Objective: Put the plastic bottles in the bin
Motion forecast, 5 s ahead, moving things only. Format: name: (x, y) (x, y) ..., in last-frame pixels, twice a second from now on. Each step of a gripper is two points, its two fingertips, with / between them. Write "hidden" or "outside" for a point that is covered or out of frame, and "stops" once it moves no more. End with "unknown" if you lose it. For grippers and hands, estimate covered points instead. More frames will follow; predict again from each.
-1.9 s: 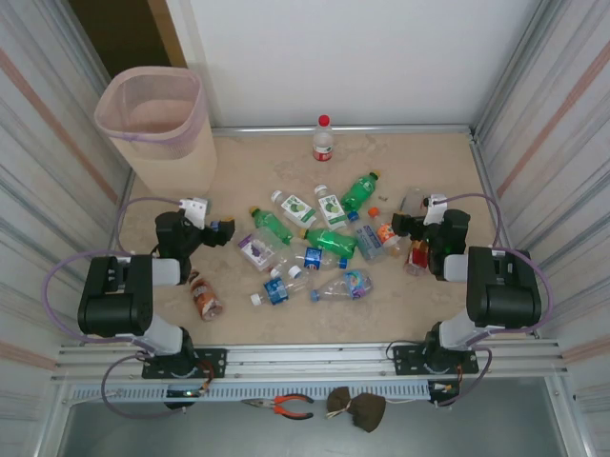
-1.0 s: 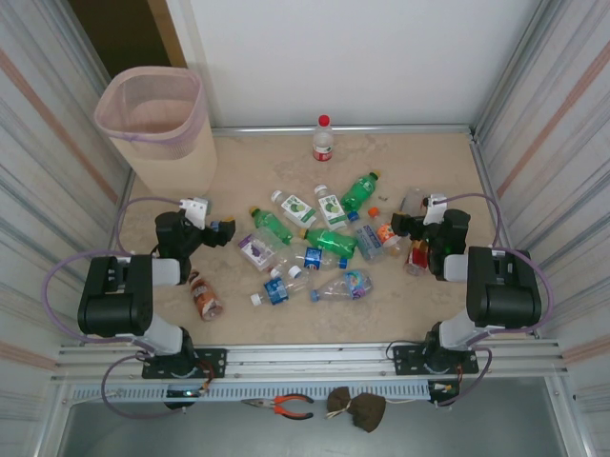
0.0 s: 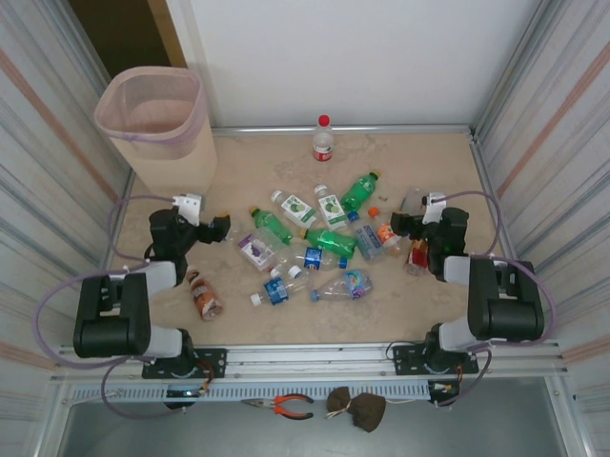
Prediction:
brown coffee bottle: (204, 295) (204, 295) (204, 295) (204, 295) (204, 295) (204, 295) (204, 295) (207, 222) (210, 149) (185, 76) (173, 81)
robot's left gripper: (197, 206)/(226, 214) (187, 206)/(219, 207) (185, 256)/(214, 245) (189, 293)/(214, 275) (197, 308)/(220, 290) (199, 310)/(217, 296) (200, 306)/(216, 294) (202, 257)/(217, 248) (204, 168)/(222, 167) (175, 94)/(194, 96) (161, 96)/(177, 99)
robot's right gripper: (397, 212)/(426, 209) (392, 202)/(423, 198) (387, 200)/(419, 197) (390, 193)/(421, 194) (392, 194)/(423, 198) (393, 194)/(424, 198) (394, 194)/(426, 197) (397, 192)/(430, 195) (402, 189)/(436, 192) stops

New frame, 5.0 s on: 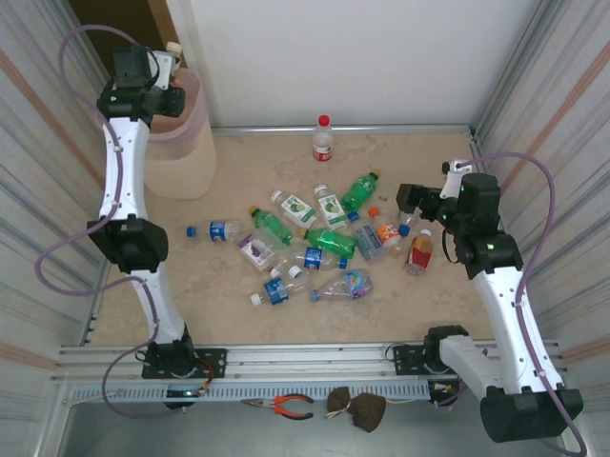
brown coffee bottle: (173, 81) (167, 101) (166, 116) (166, 128) hidden hidden hidden hidden hidden hidden hidden
robot's left gripper: (161, 95)/(177, 98) (156, 120)/(171, 122) (159, 137)/(174, 139) (159, 150)/(174, 151) (156, 154)/(175, 155) (156, 153)/(179, 153) (138, 120)/(165, 118) (179, 128)/(203, 122) (201, 185)/(224, 173) (204, 234)/(218, 213) (217, 245)/(225, 221)
robot's right gripper: (405, 187)/(440, 190) (398, 190)/(433, 191) (394, 191)/(428, 192) (388, 192)/(422, 192) (386, 192)/(421, 192) (386, 192)/(420, 191) (386, 192)/(421, 191) (387, 192)/(422, 191) (387, 194)/(422, 193) stops

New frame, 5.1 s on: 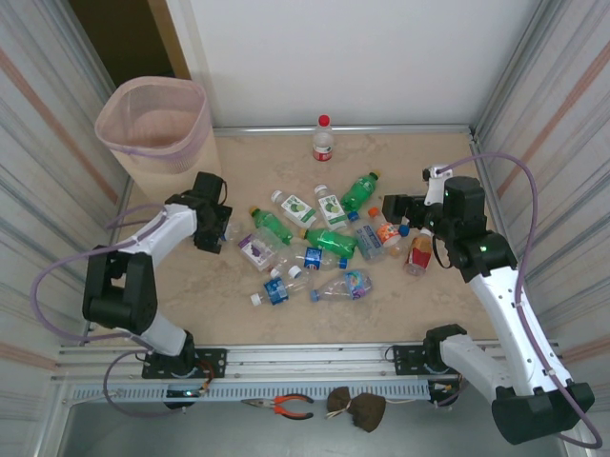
blue-label bottle with blue cap: (216, 230) (216, 231) (215, 231) (212, 232) (196, 227) (188, 206) (181, 163) (180, 113) (177, 94) (171, 103) hidden
robot's left gripper: (218, 245)/(226, 220) (222, 245)/(227, 221) (222, 244)/(226, 225) (219, 242)/(220, 226) (207, 238)/(208, 222) (192, 223)/(196, 207) (182, 179)/(193, 169) (181, 119)/(198, 119) (168, 92)/(185, 97) (152, 106)/(169, 111) (155, 134)/(170, 136)

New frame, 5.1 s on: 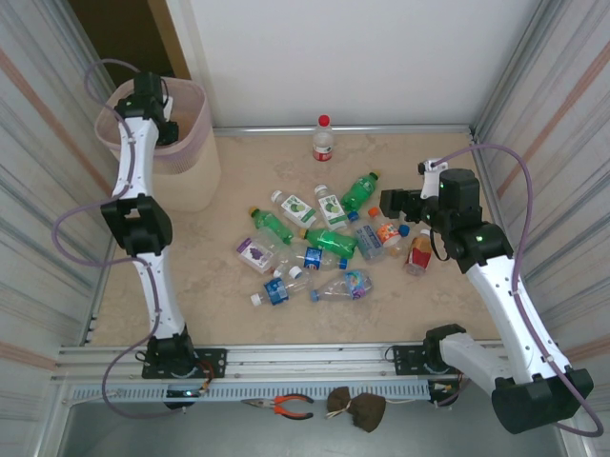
robot's left gripper: (154, 138)/(170, 141) (165, 160)/(183, 162) (165, 160)/(188, 160) (157, 138)/(182, 135) (161, 116)/(187, 114) (204, 128)/(230, 128) (228, 194)/(250, 186) (243, 235)/(268, 219) (254, 261)/(279, 242) (264, 261)/(286, 244) (267, 260)/(284, 246)
robot's right gripper: (387, 194)/(422, 191) (387, 194)/(422, 191) (386, 193)/(422, 190) (386, 192)/(422, 188) (387, 192)/(423, 188) (390, 194)/(426, 190) (390, 204)/(426, 198) (390, 205)/(426, 200) stops

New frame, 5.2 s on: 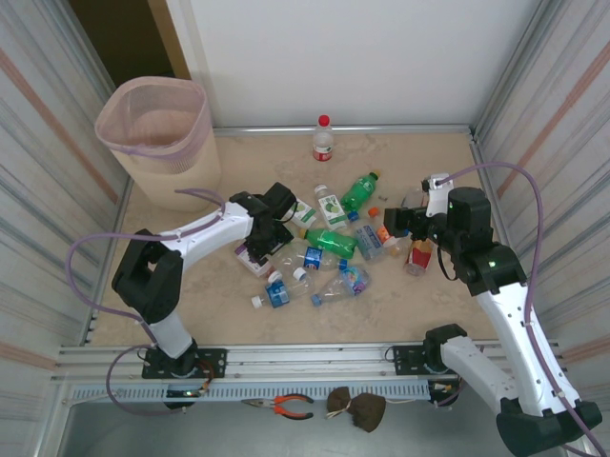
clear unlabeled bottle with white cap: (280, 254) (254, 222) (227, 189) (195, 151) (163, 112) hidden hidden hidden hidden hidden hidden
robot's left gripper: (268, 259)/(284, 246) (265, 250)/(281, 237) (241, 210)/(257, 197) (175, 150)/(190, 135) (130, 109)/(144, 92) (125, 101)/(134, 83) (141, 119)/(147, 102) (157, 128)/(162, 113) (178, 150)/(183, 136) (183, 158)/(190, 136) (179, 143)/(186, 119)

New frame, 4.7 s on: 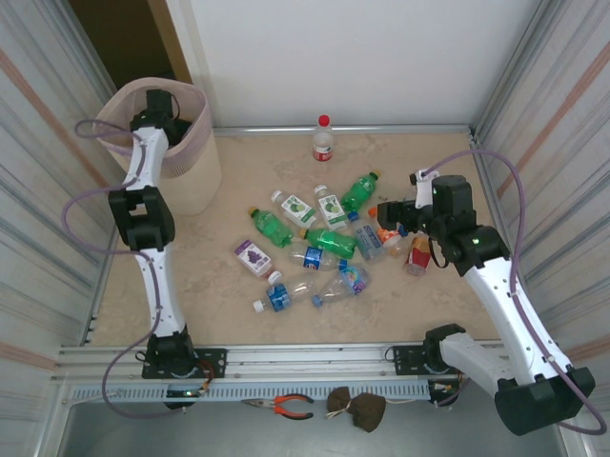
blue-label bottle with white cap: (285, 294) (285, 294) (285, 294) (285, 294) (285, 294) (285, 294) (285, 294) (284, 298) (284, 298) (284, 298) (292, 283)
robot's left gripper: (184, 158)/(191, 135) (174, 132)/(180, 107) (171, 111)/(183, 88) (200, 125)/(222, 117) (260, 175)/(276, 192) (294, 244)/(299, 269) (297, 275)/(301, 300) (290, 285)/(296, 308) (291, 287)/(297, 308) (291, 289)/(297, 308) (299, 279)/(304, 298)

